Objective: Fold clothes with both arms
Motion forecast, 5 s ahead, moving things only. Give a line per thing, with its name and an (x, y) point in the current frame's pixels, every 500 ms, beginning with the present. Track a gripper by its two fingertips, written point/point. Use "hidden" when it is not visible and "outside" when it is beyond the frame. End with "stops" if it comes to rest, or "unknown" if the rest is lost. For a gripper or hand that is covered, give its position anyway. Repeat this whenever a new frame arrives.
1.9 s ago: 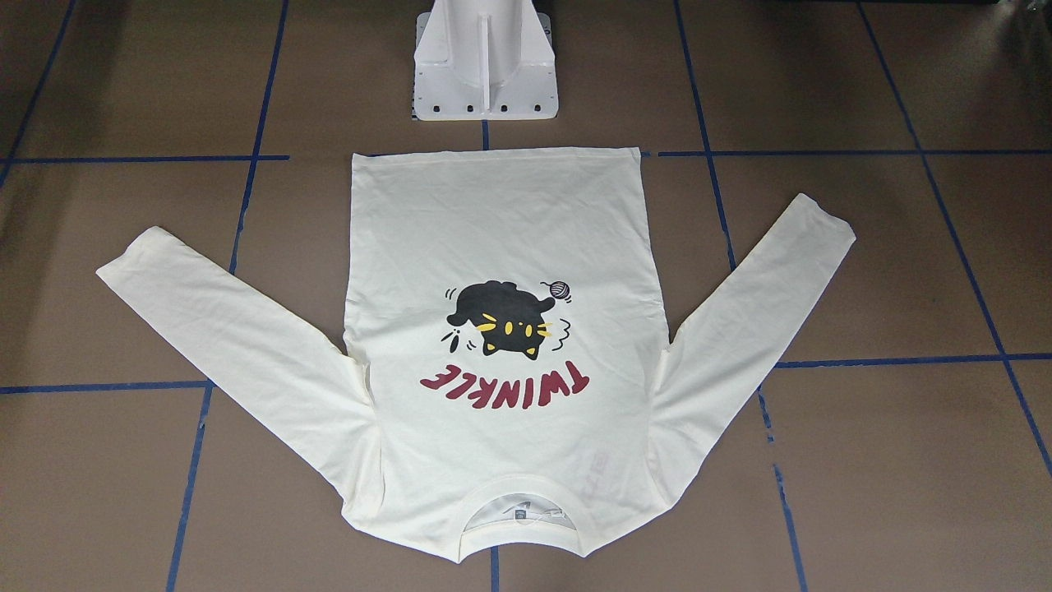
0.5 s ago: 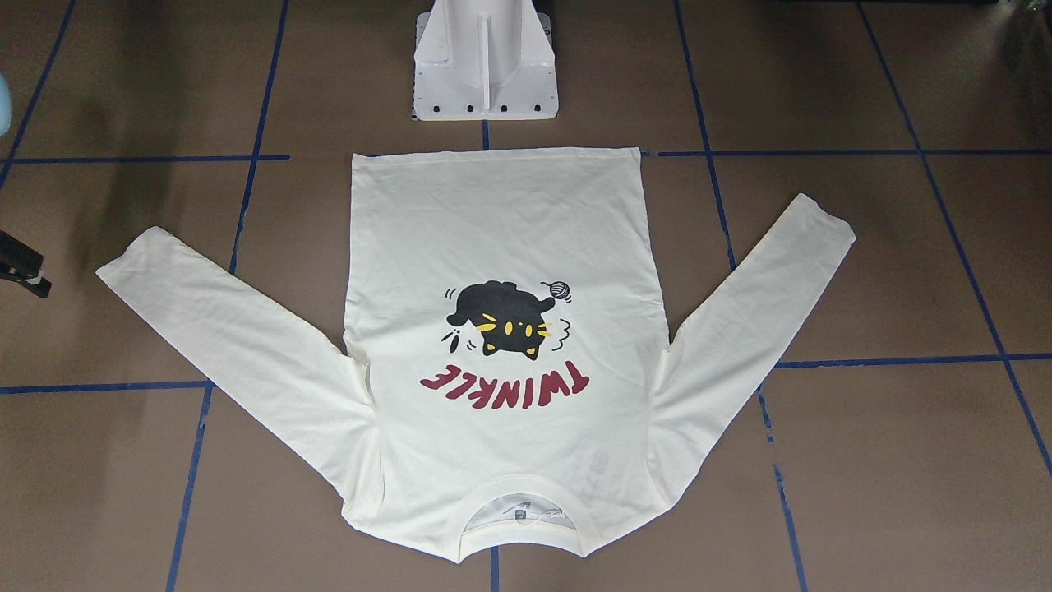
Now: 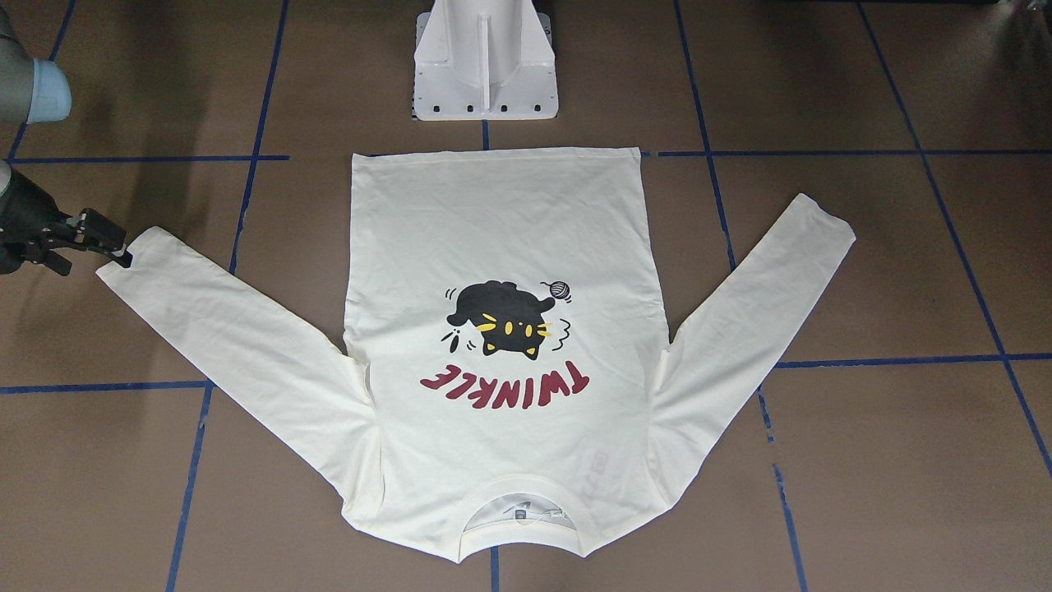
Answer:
white long-sleeve cat-print shirt: (496, 345) (496, 345) (496, 345) (496, 345) (496, 345) (498, 345) (510, 347) (522, 349) (531, 350) (537, 349) (542, 349)
robot's right gripper: (128, 264)/(71, 272) (139, 254)/(82, 259) (152, 251)/(97, 256) (156, 250)/(108, 255) (145, 254)/(125, 256) (141, 257)/(140, 257) (170, 268)/(169, 269) (275, 342)/(274, 343) (477, 423)/(475, 423) (634, 410)/(633, 411) (702, 368)/(701, 369)

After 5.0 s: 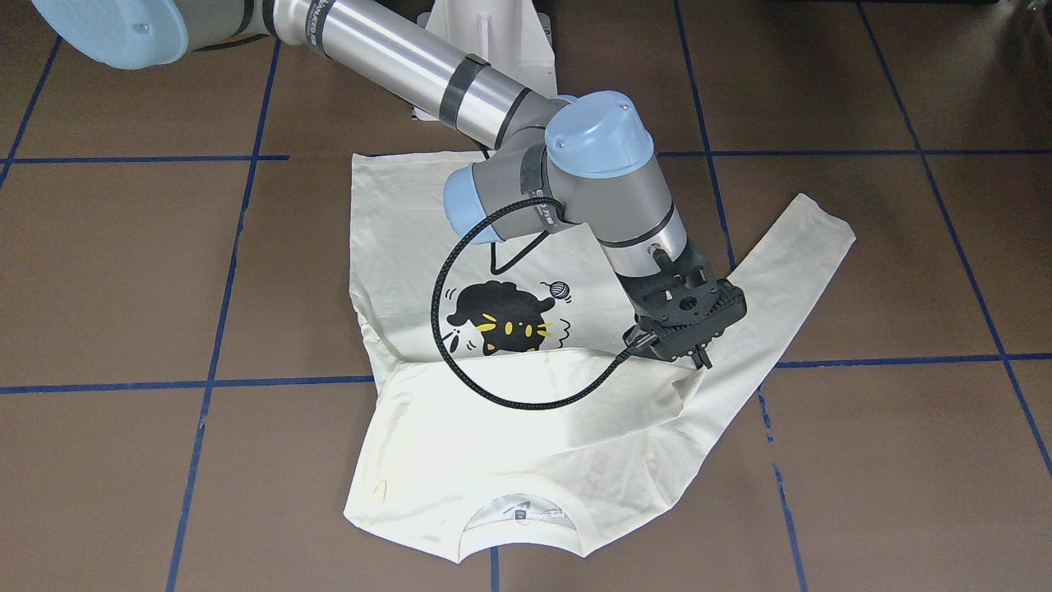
robot's left gripper: outside outside outside outside/(1039, 298) (946, 246)/(900, 255) (836, 202)/(802, 217) (842, 201)/(807, 220) (846, 210)/(810, 229) (847, 210)/(811, 229) (840, 217)/(814, 230) (834, 221)/(817, 230)
robot's right gripper: (704, 367)/(703, 367) (713, 351)/(712, 352) (730, 326)/(691, 348) (683, 323)/(612, 343) (427, 368)/(349, 379) (213, 370)/(129, 385) (189, 363)/(106, 378) (191, 361)/(108, 377) stops

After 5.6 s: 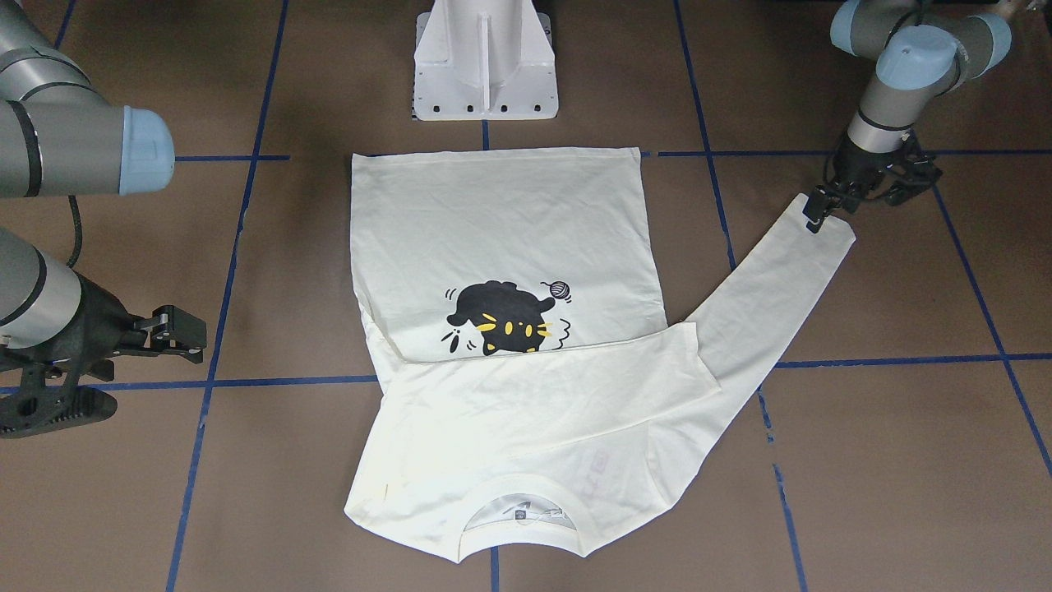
white long-sleeve cat-print shirt: (542, 349) (542, 349) (542, 349) (542, 349) (541, 350) (532, 351) (519, 352) (513, 351) stops
robot's left gripper: (844, 215)/(813, 231) (846, 214)/(813, 232) (831, 221)/(816, 230) (817, 226)/(816, 226) (785, 232)/(784, 233) (738, 280)/(737, 280) (575, 302)/(573, 302) (446, 358)/(445, 358) (363, 374)/(358, 374) (416, 359)/(364, 359) (515, 317)/(455, 315)
robot's right gripper: (199, 355)/(117, 372) (199, 355)/(118, 372) (198, 354)/(116, 371) (196, 354)/(114, 371) (160, 334)/(80, 347) (110, 299)/(33, 310) (97, 294)/(22, 304) (100, 297)/(25, 307) (108, 303)/(34, 312) (120, 308)/(46, 318) (208, 300)/(143, 307)

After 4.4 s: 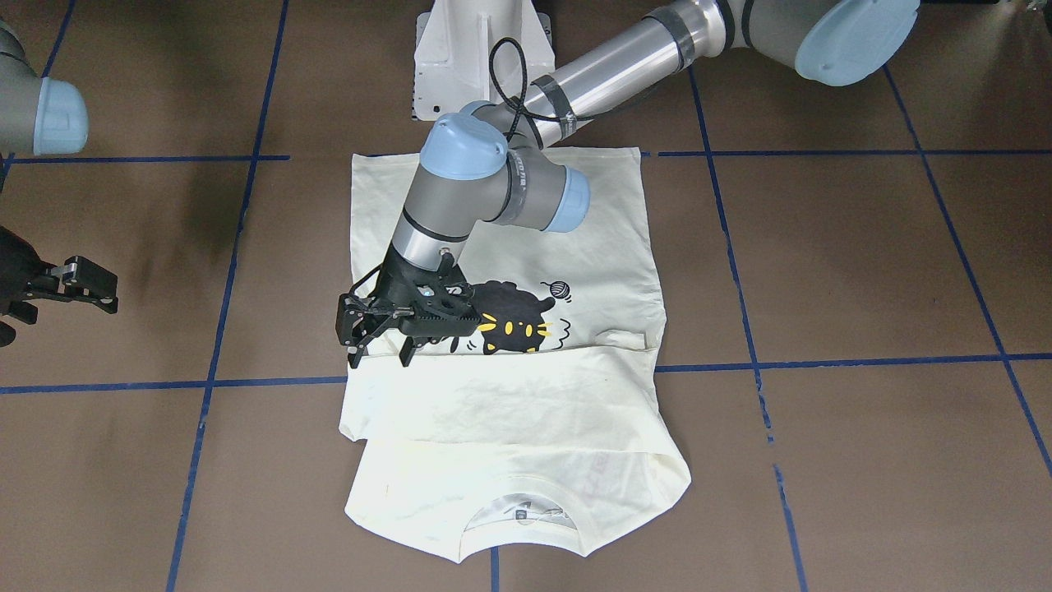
robot's left gripper: (396, 365)/(355, 366) (477, 336)/(417, 334) (611, 256)/(553, 250) (680, 204)/(621, 194) (679, 198)/(620, 187) (676, 191)/(616, 178) (675, 190)/(615, 177) (672, 189)/(613, 179) (630, 151)/(580, 154) (651, 145)/(609, 154) (656, 147)/(617, 156)
robot's right gripper: (114, 307)/(40, 317) (177, 305)/(109, 314) (290, 262)/(230, 266) (386, 182)/(334, 182) (390, 168)/(341, 167) (385, 167)/(343, 165) (369, 164)/(364, 164) (369, 158)/(368, 158) stops

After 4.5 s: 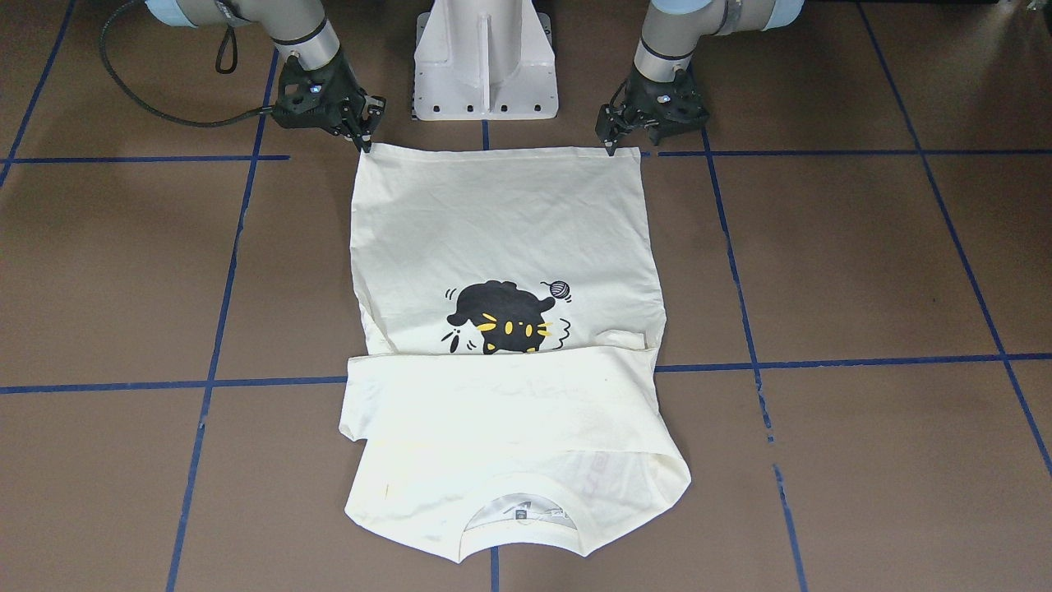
white long-sleeve cat-print shirt: (510, 349) (510, 349) (510, 349) (510, 349) (506, 336) (503, 323) (492, 281) (485, 257) (489, 284) (492, 306) (495, 316)
robot's left gripper: (651, 145)/(609, 154) (656, 147)/(617, 156) (651, 151)/(619, 159) (644, 154)/(620, 160) (629, 156)/(628, 156) (621, 128)/(620, 128) (602, 71)/(601, 71) (590, 40)/(589, 40) (611, 88)/(610, 88) (651, 193)/(650, 193) (673, 239)/(672, 239)
robot's right gripper: (368, 150)/(367, 150) (368, 151)/(367, 151) (367, 151)/(366, 151) (367, 152)/(366, 152) (366, 153)/(365, 153) (356, 137)/(355, 137) (333, 82)/(332, 82) (329, 53)/(328, 53) (347, 130)/(346, 130) (330, 241)/(329, 241) (309, 293)/(308, 293)

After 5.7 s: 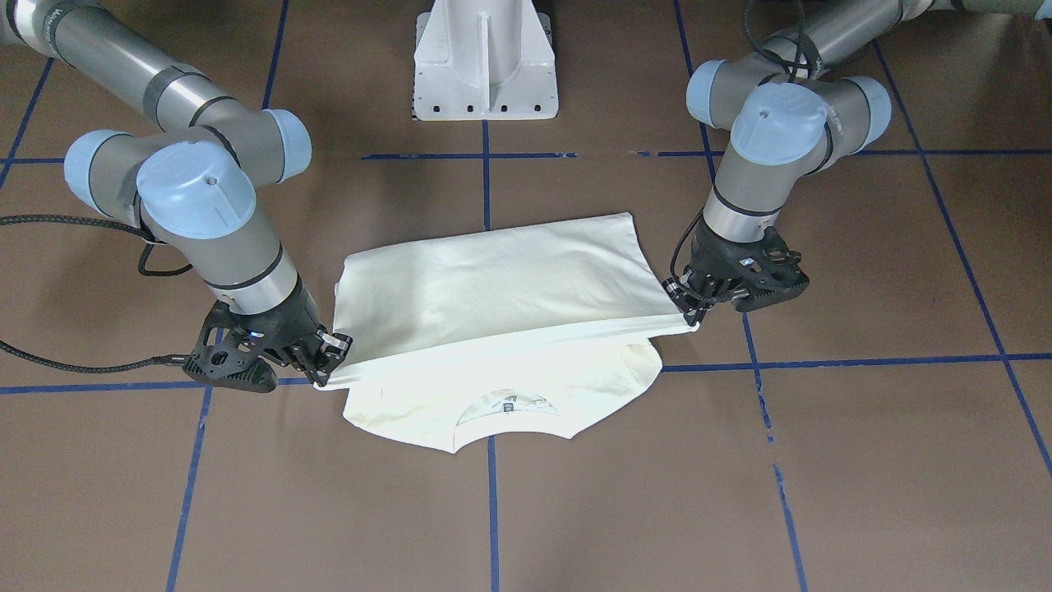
white long-sleeve cat-print shirt: (500, 332) (497, 332) (495, 332) (495, 332) (495, 332) (490, 328) (476, 318) (462, 308) (443, 286) (412, 244) (396, 222)
robot's left gripper: (691, 322)/(690, 322) (676, 342)/(675, 342) (684, 344)/(671, 348) (715, 331)/(662, 349) (713, 320)/(658, 336) (710, 315)/(655, 330) (711, 313)/(656, 327) (712, 312)/(657, 327) (708, 311)/(653, 324) (687, 299)/(631, 310) (626, 254)/(574, 262)
robot's right gripper: (324, 379)/(322, 379) (334, 388)/(332, 388) (337, 389)/(322, 387) (358, 368)/(299, 360) (376, 284)/(319, 280) (372, 271)/(320, 266) (357, 271)/(342, 270) (343, 256)/(343, 256) (315, 181)/(315, 181) (330, 98)/(327, 98) (372, 94)/(337, 97)

